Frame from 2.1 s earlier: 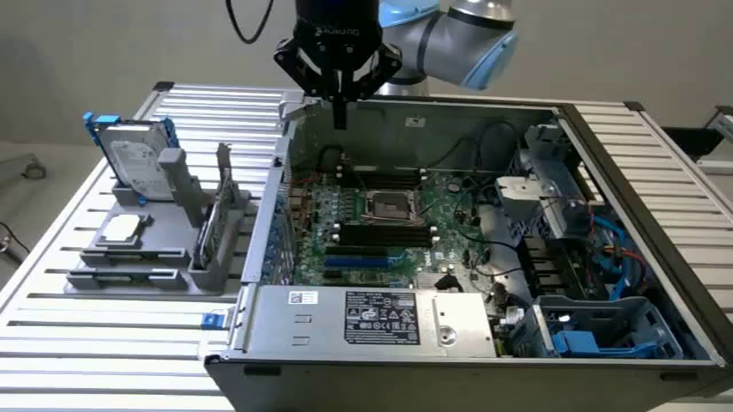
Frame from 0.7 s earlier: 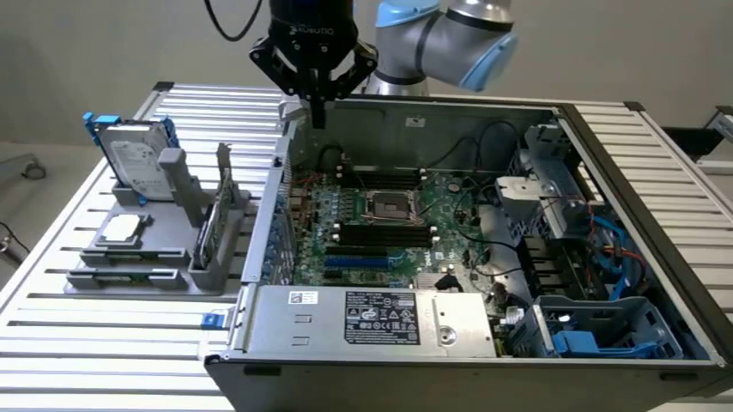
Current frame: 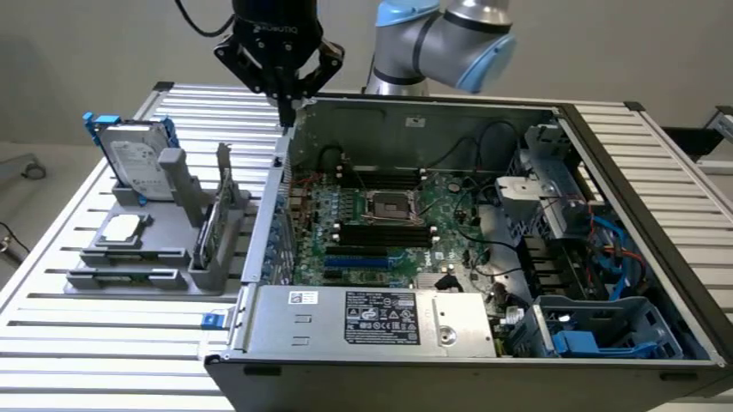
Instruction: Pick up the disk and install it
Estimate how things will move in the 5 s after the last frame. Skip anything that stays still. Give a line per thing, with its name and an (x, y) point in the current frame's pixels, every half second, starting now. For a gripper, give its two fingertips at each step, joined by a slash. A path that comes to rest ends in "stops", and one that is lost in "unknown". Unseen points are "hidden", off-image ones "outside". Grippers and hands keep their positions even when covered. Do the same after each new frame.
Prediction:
gripper: (290, 128)/(289, 128) (268, 127)/(267, 127) (246, 126)/(245, 126) (225, 125)/(224, 125) (207, 125)/(207, 125) (193, 127)/(192, 127) (180, 125)/(179, 125) (174, 119)/(173, 119) (170, 113)/(170, 113) (164, 107)/(163, 107) (149, 104)/(149, 104)

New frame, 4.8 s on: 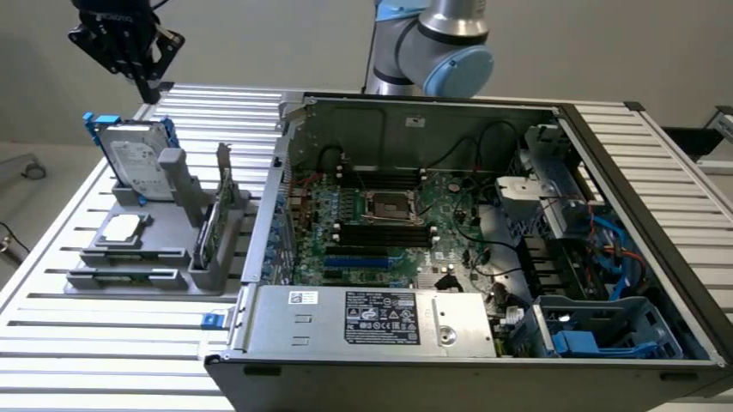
gripper: (155, 105)/(155, 105) (140, 104)/(139, 104) (127, 104)/(126, 103) (120, 104)/(120, 104) (113, 104)/(112, 104) (106, 103)/(105, 103) stops

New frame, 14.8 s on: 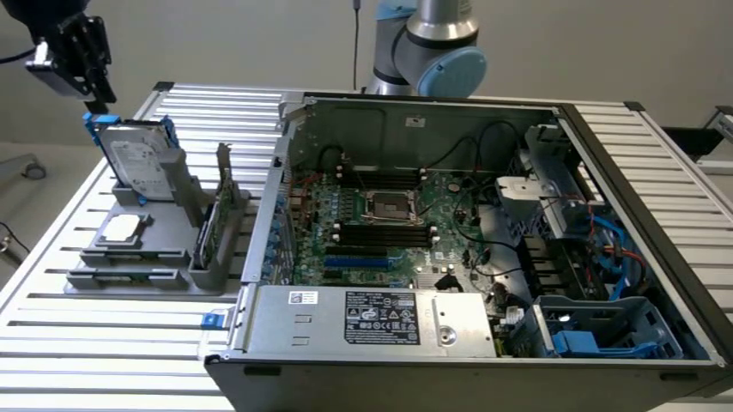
gripper: (111, 107)/(105, 117) (113, 105)/(103, 120) (115, 109)/(106, 126) (117, 114)/(108, 132) (118, 120)/(110, 137) (120, 125)/(113, 142) (121, 130)/(114, 147) (121, 134)/(114, 151) stops

